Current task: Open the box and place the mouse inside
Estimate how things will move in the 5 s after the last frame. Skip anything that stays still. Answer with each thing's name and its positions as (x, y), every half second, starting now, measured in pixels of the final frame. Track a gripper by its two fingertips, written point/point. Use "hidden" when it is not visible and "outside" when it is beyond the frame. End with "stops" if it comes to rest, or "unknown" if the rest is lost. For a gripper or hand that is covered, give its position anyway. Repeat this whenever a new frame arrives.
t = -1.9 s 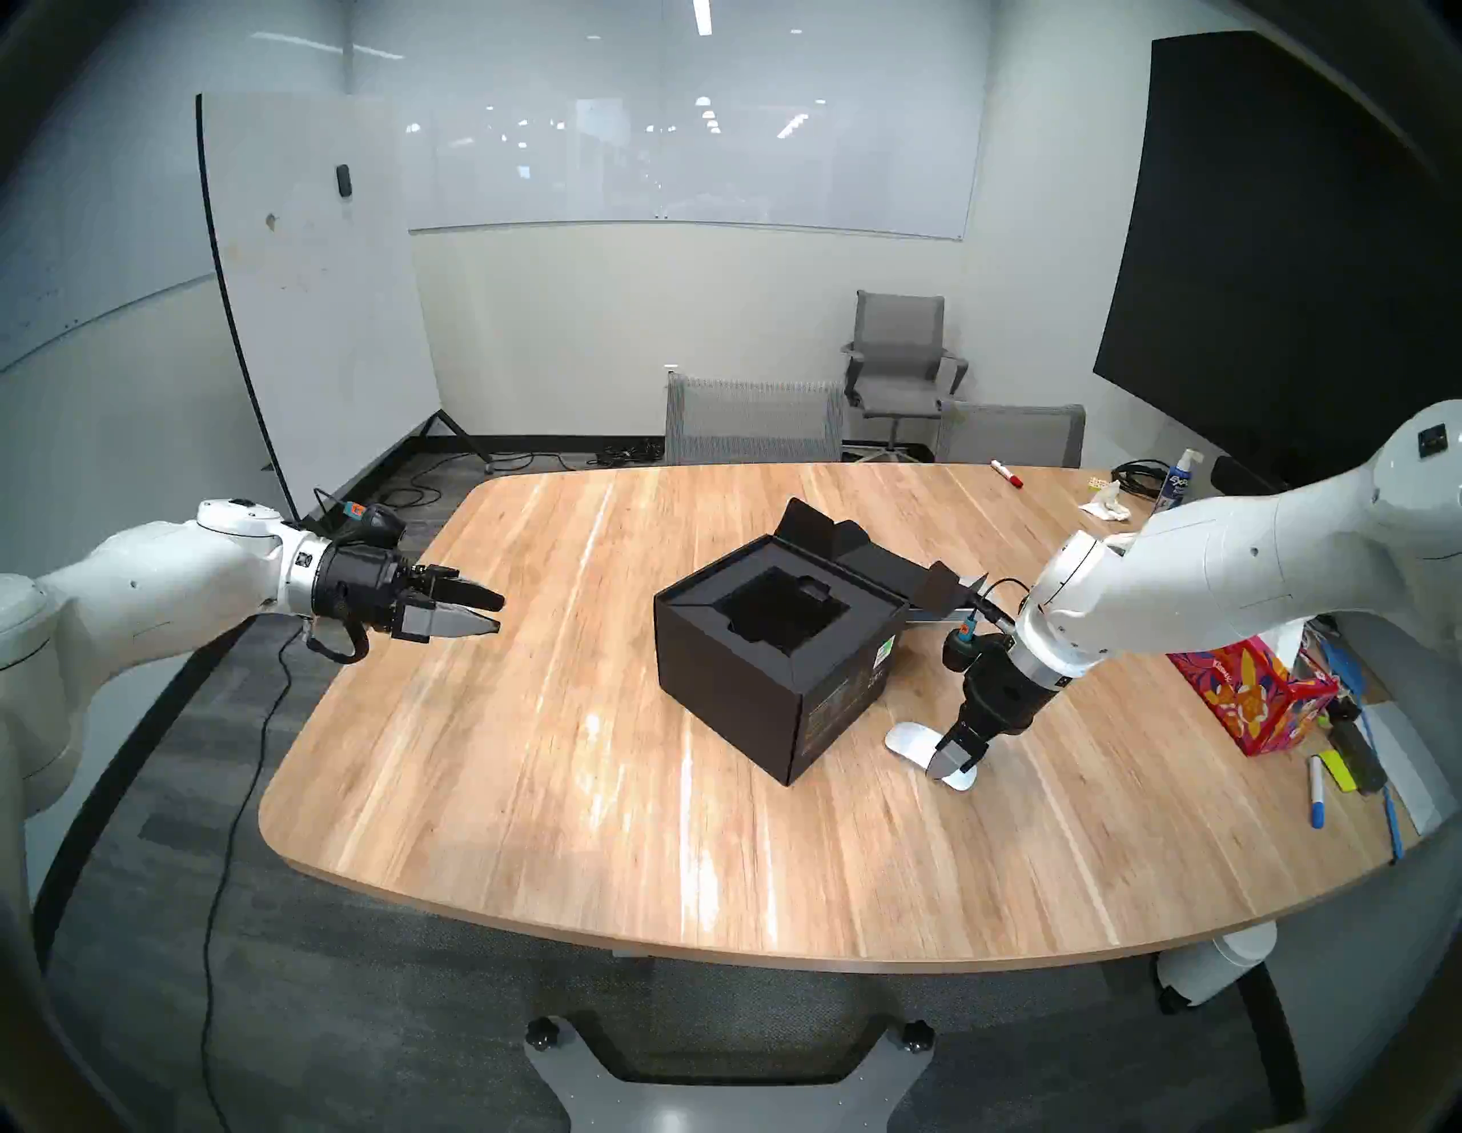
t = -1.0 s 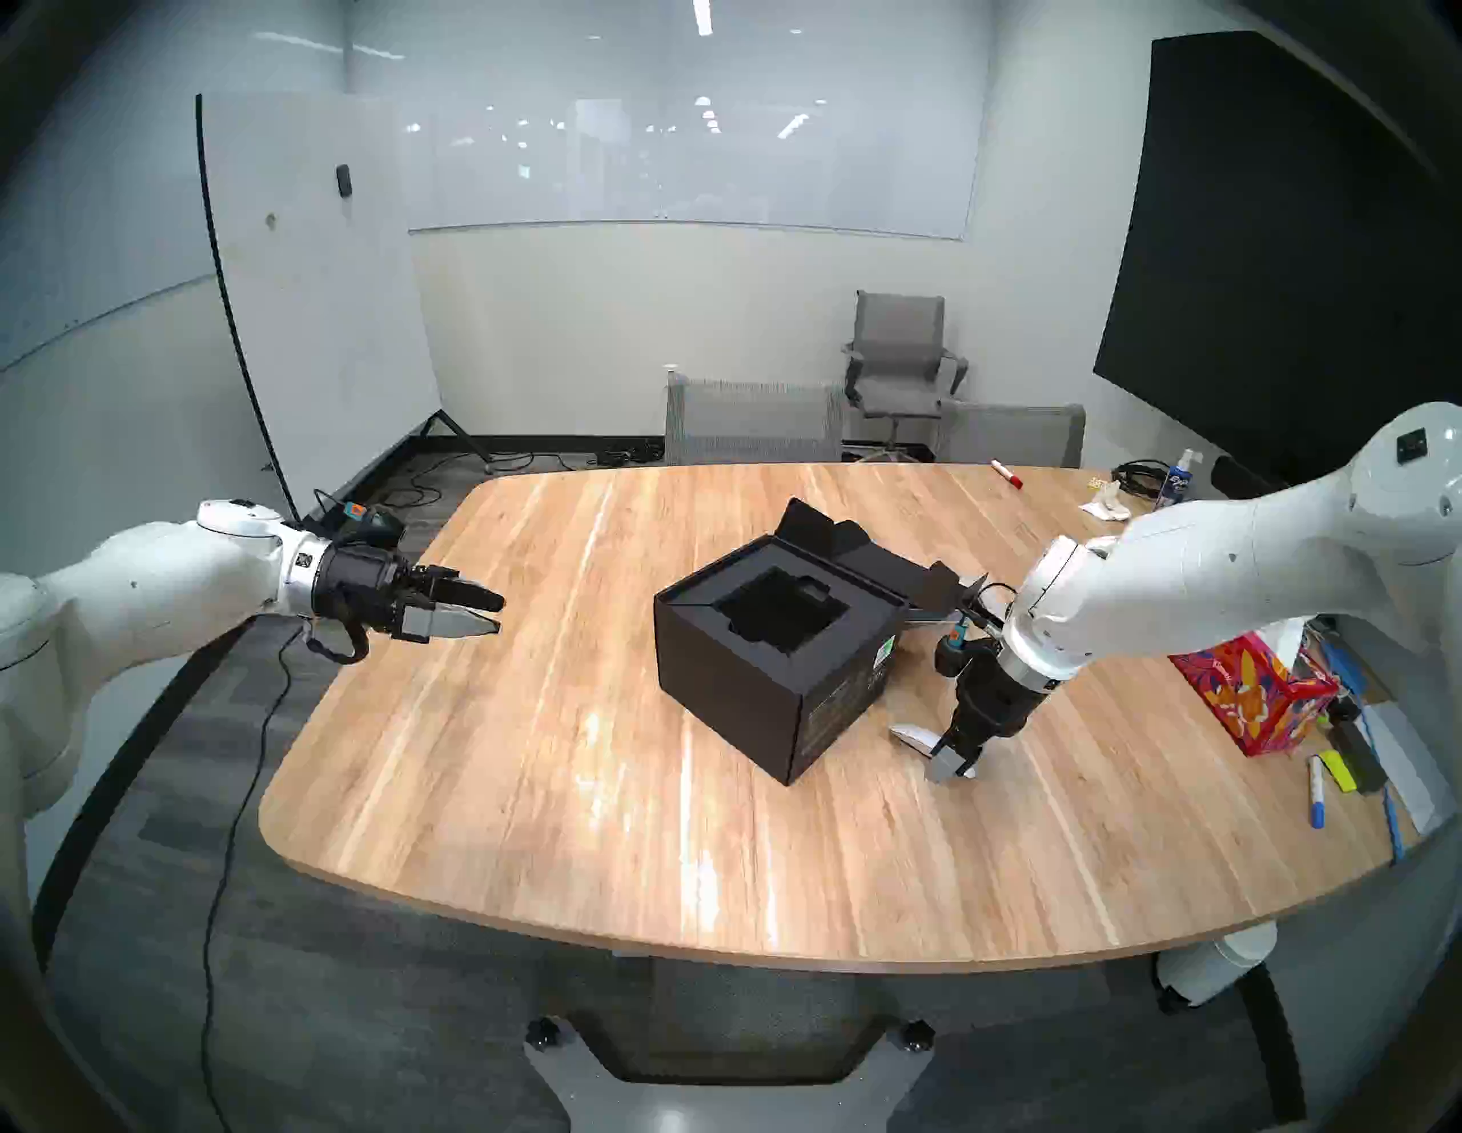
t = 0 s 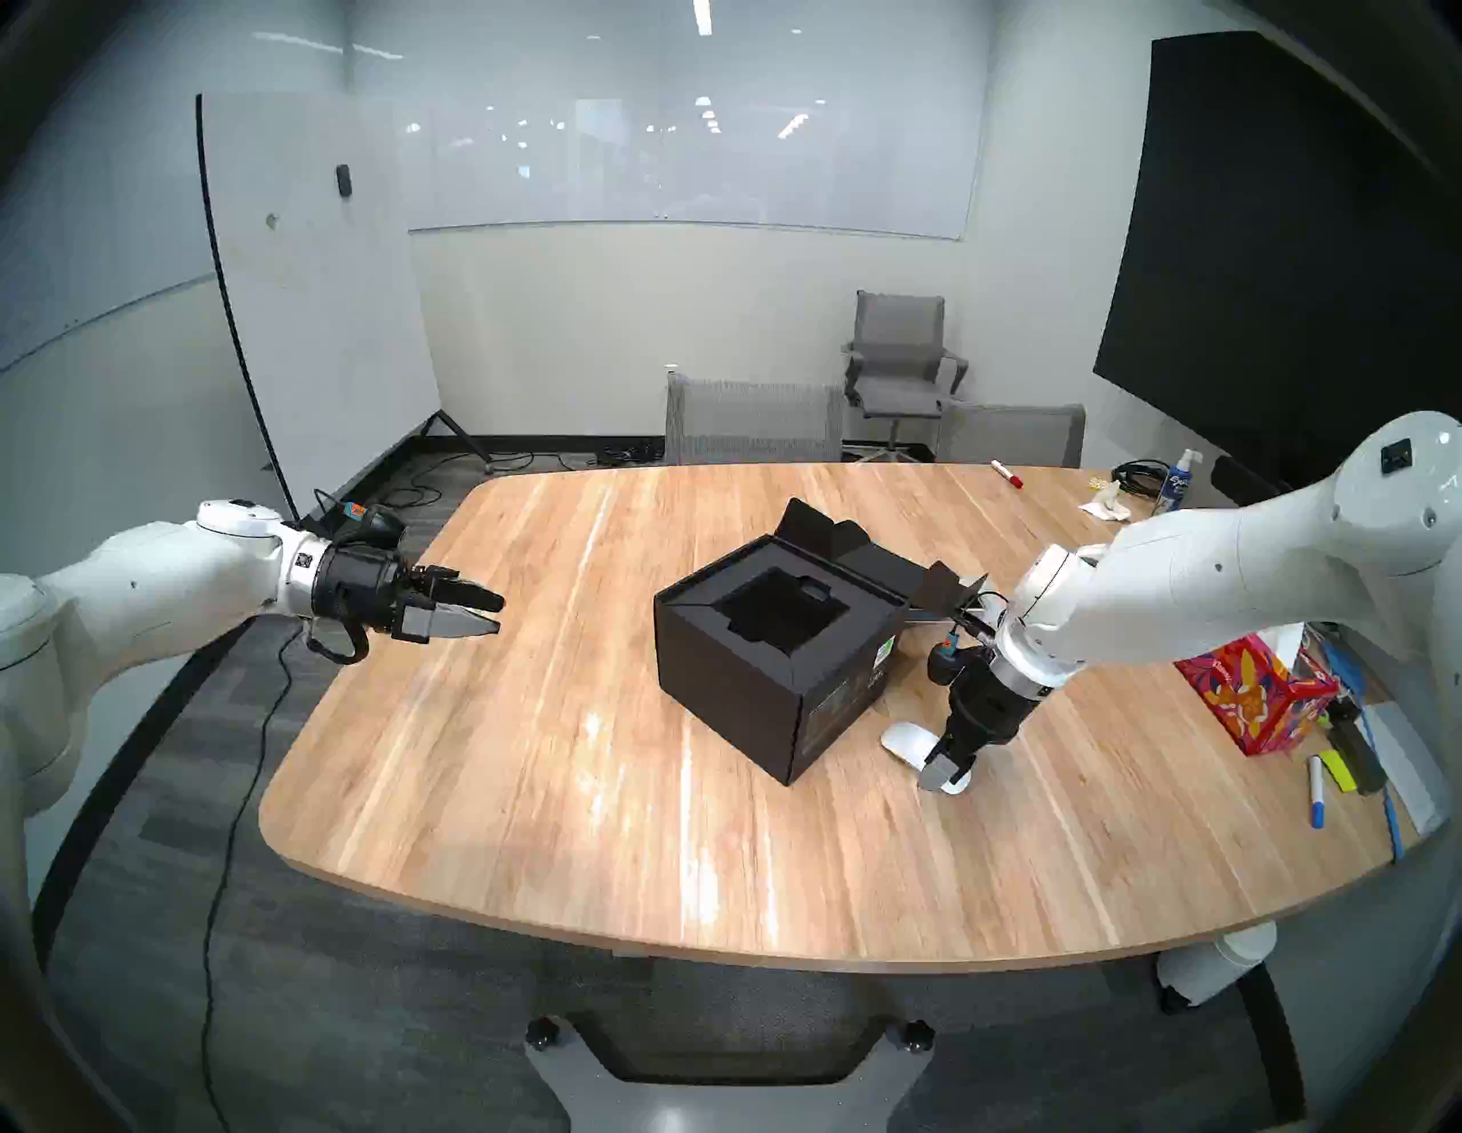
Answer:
white computer mouse: (925, 756) (925, 756) (922, 756) (921, 769) (932, 767) (937, 734) (939, 692) (931, 655) (911, 631) (891, 606) (870, 589)
robot's right gripper: (944, 750)/(922, 786) (944, 747)/(922, 782) (937, 754)/(925, 773) (936, 766)/(925, 783) (951, 766)/(941, 783) (955, 732)/(945, 749) (958, 688)/(949, 704) (948, 639)/(939, 655) (932, 612)/(925, 627) (913, 598)/(906, 613) (885, 588)/(880, 603)

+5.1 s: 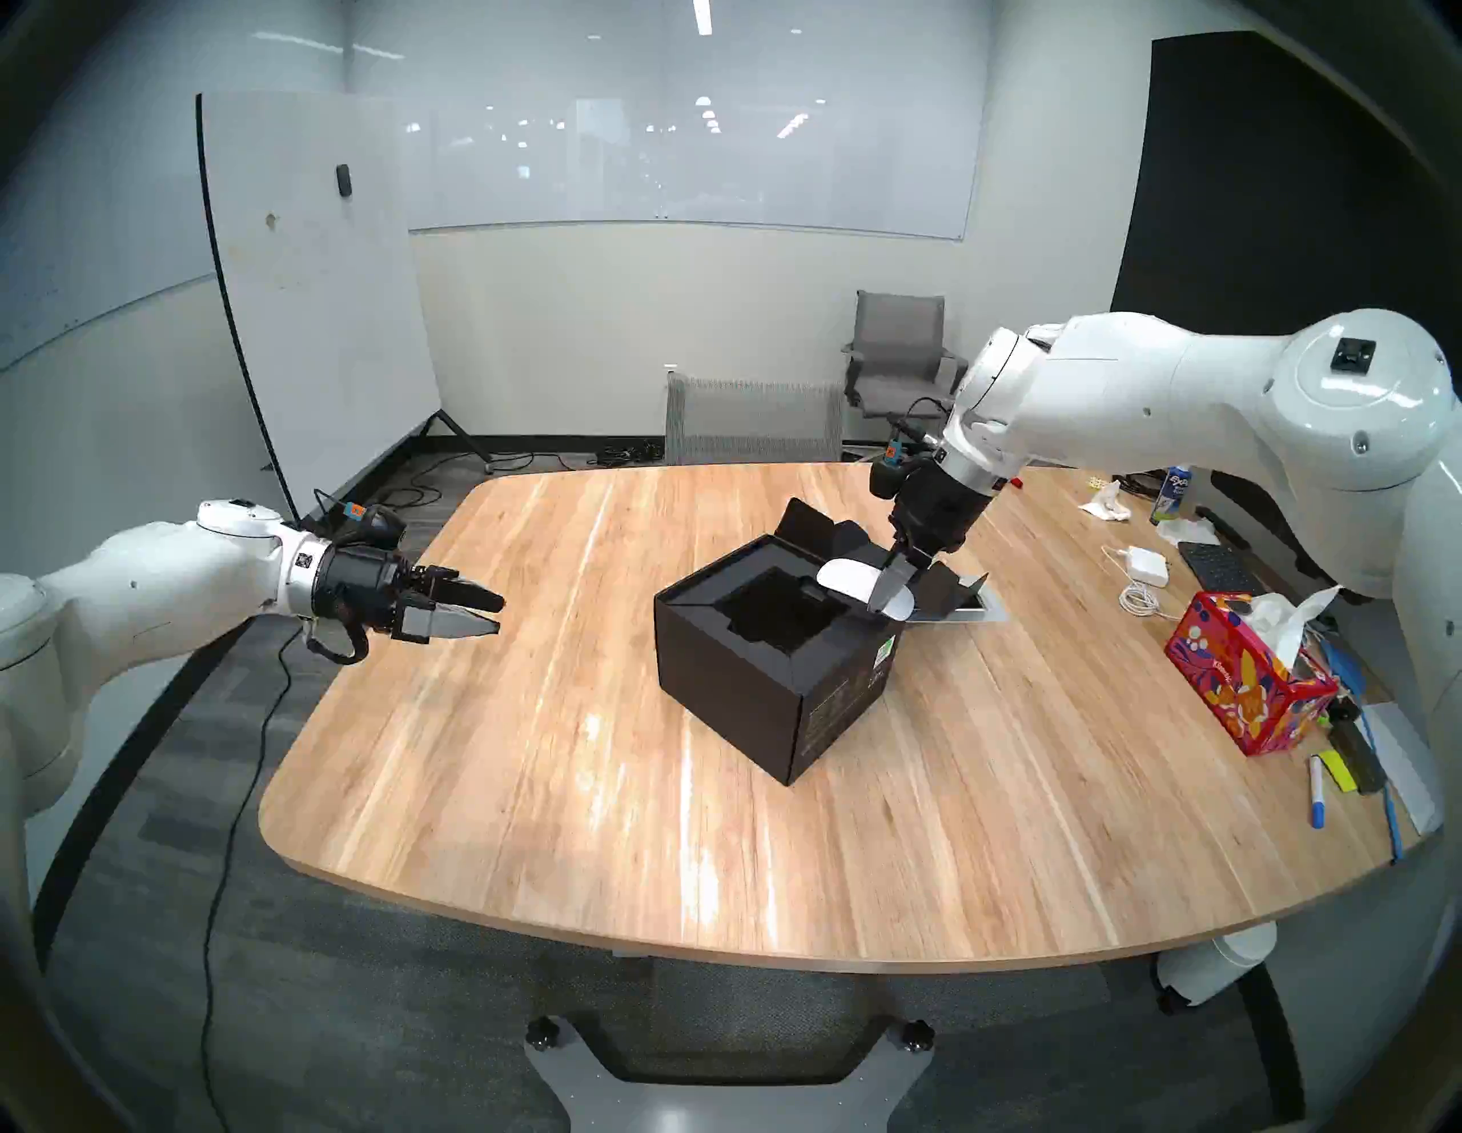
white computer mouse: (866, 587) (831, 592) (820, 594) (819, 589) (814, 588) (804, 591) (795, 594) (793, 598) (795, 603) (795, 596) (795, 623)
robot's right gripper: (879, 588)/(874, 601) (846, 592)/(842, 605) (837, 595)/(834, 609) (837, 593)/(834, 606) (827, 588)/(824, 602) (812, 585)/(809, 598) (808, 596)/(805, 609) (808, 600)/(804, 615) (808, 601)/(804, 617) (808, 595)/(804, 613) (806, 578)/(800, 609)

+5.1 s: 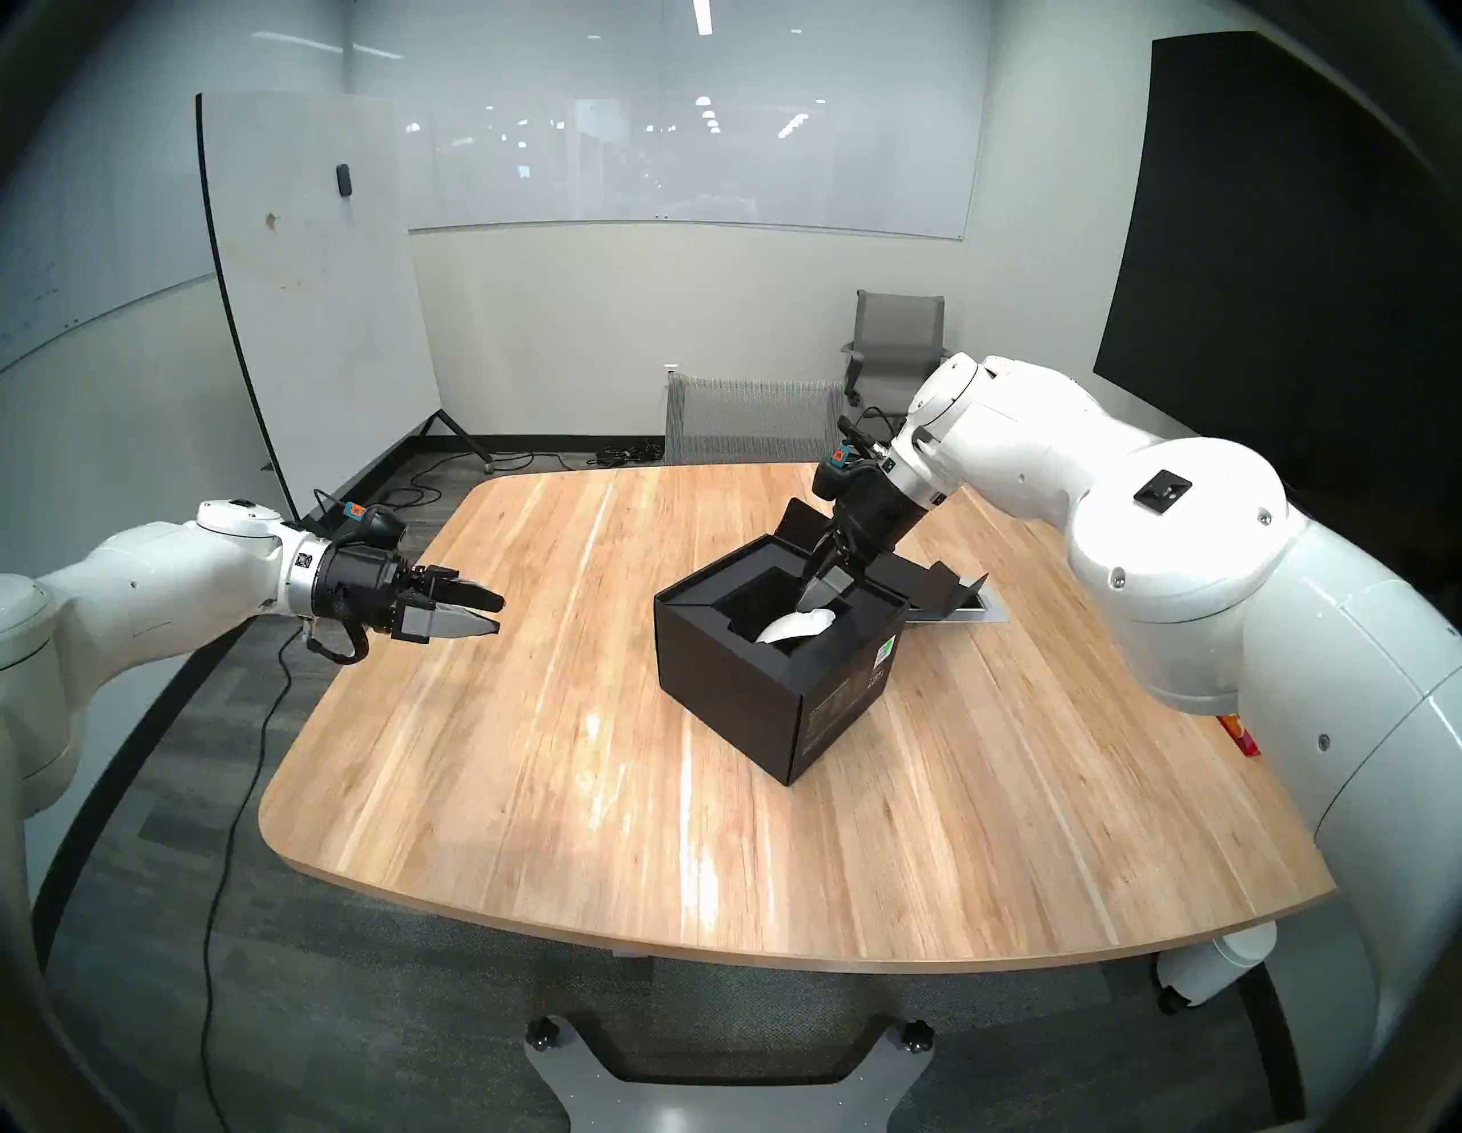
robot's right gripper: (806, 577)/(800, 608) (810, 572)/(804, 601) (826, 566)/(819, 593) (822, 585)/(816, 609) (831, 595)/(825, 617) (836, 592)/(832, 612) (839, 598)/(836, 618) (860, 620)/(855, 641) (884, 636)/(878, 660) (900, 654)/(893, 683) (932, 704)/(925, 740)

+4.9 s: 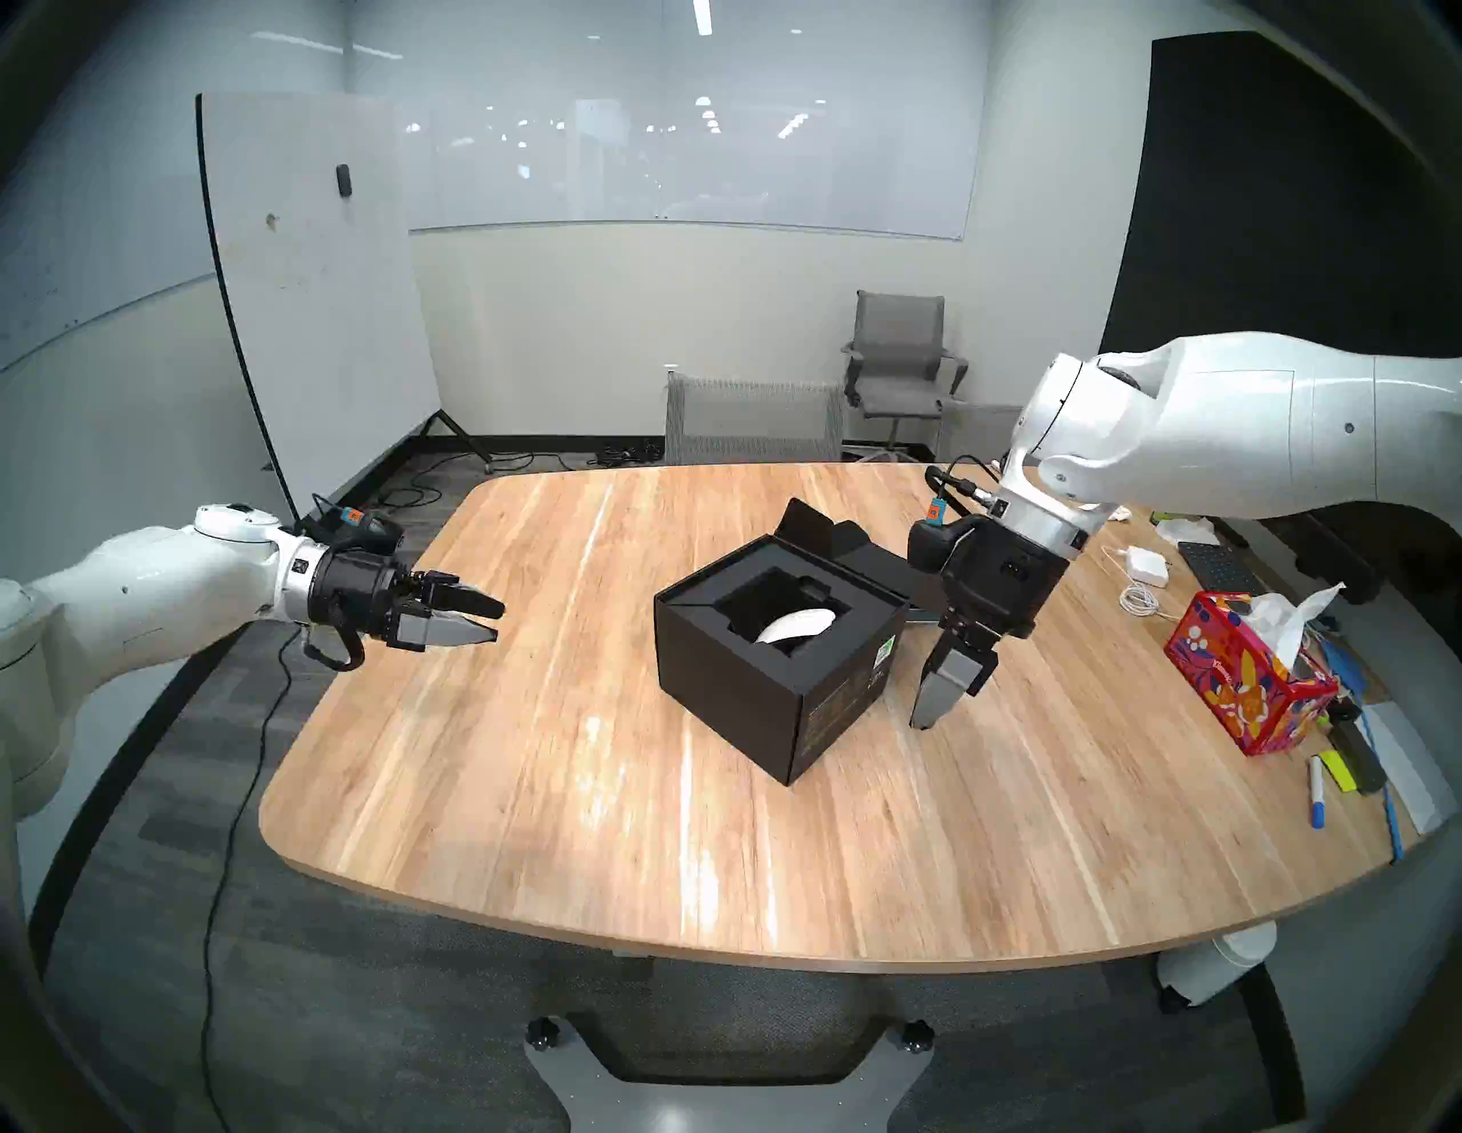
robot's right gripper: (927, 696)/(920, 730) (949, 716)/(940, 760) (966, 712)/(952, 766) (993, 683)/(967, 737) (1015, 626)/(974, 669) (1002, 612)/(952, 646) (980, 635)/(926, 671) (989, 647)/(927, 686) (1003, 655)/(938, 692) (1001, 657)/(938, 693) (970, 677)/(911, 717)

